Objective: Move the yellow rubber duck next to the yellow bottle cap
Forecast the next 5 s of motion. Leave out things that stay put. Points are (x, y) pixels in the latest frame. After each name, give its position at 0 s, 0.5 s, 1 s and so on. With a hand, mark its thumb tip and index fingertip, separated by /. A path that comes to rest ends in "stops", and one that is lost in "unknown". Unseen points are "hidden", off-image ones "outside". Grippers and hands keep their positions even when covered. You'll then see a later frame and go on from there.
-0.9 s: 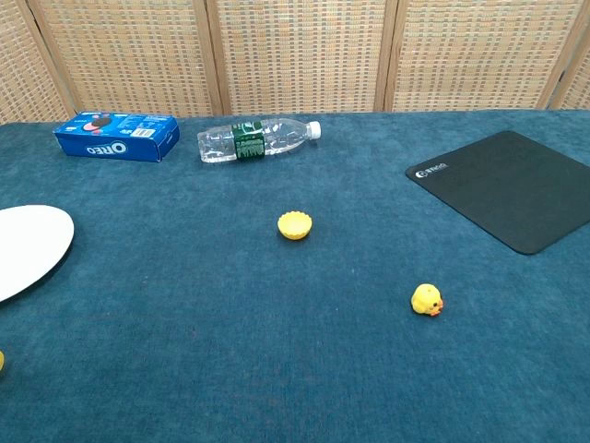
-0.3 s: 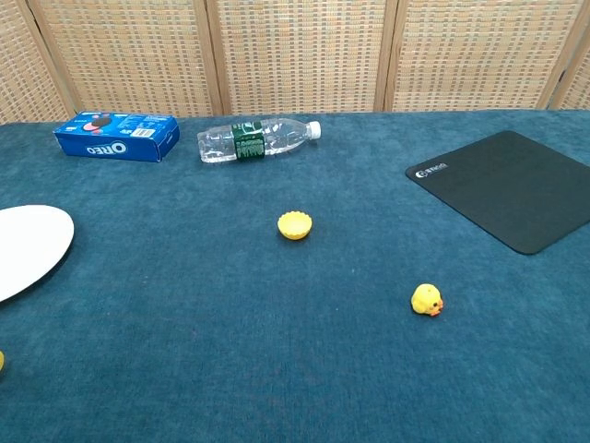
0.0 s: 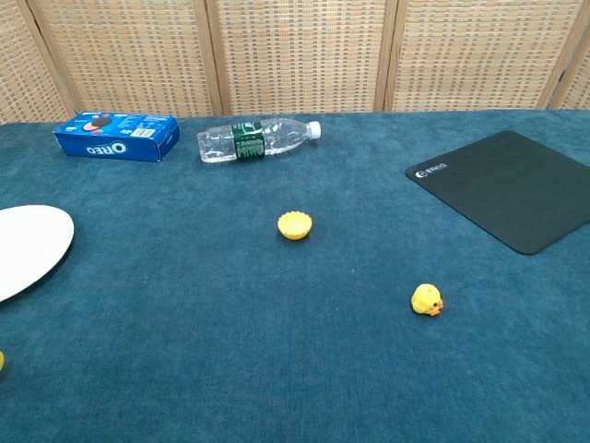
yellow rubber duck: (427, 300) (427, 300) (427, 300) (427, 300) (427, 300) (427, 300) (427, 300) (427, 300) (434, 302) (439, 299) (429, 275)
five-fingered robot hand: outside outside outside (562, 271)/(511, 193) (466, 276)/(435, 224) (433, 307)/(407, 261) (428, 315)/(406, 275) (431, 317)/(414, 283) (434, 323)/(421, 293) (436, 320)/(424, 293) (426, 298)/(413, 269)

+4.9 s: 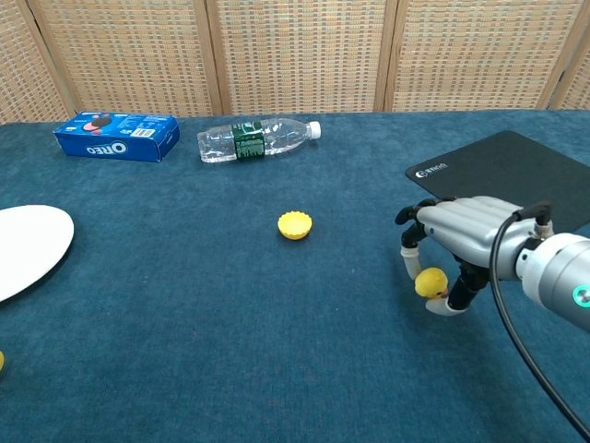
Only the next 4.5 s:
yellow rubber duck: (431, 283) (418, 244) (354, 228) (299, 211) (291, 199) (301, 210) (294, 217) stops
five-fingered robot hand: (429, 305)/(416, 277) (415, 266)/(402, 238) (353, 249)/(339, 223) (299, 231)/(286, 207) (292, 216)/(280, 195) (301, 228)/(289, 207) (291, 234)/(283, 212) (297, 229)/(283, 203) (333, 192)/(308, 140) (471, 184)/(443, 87)

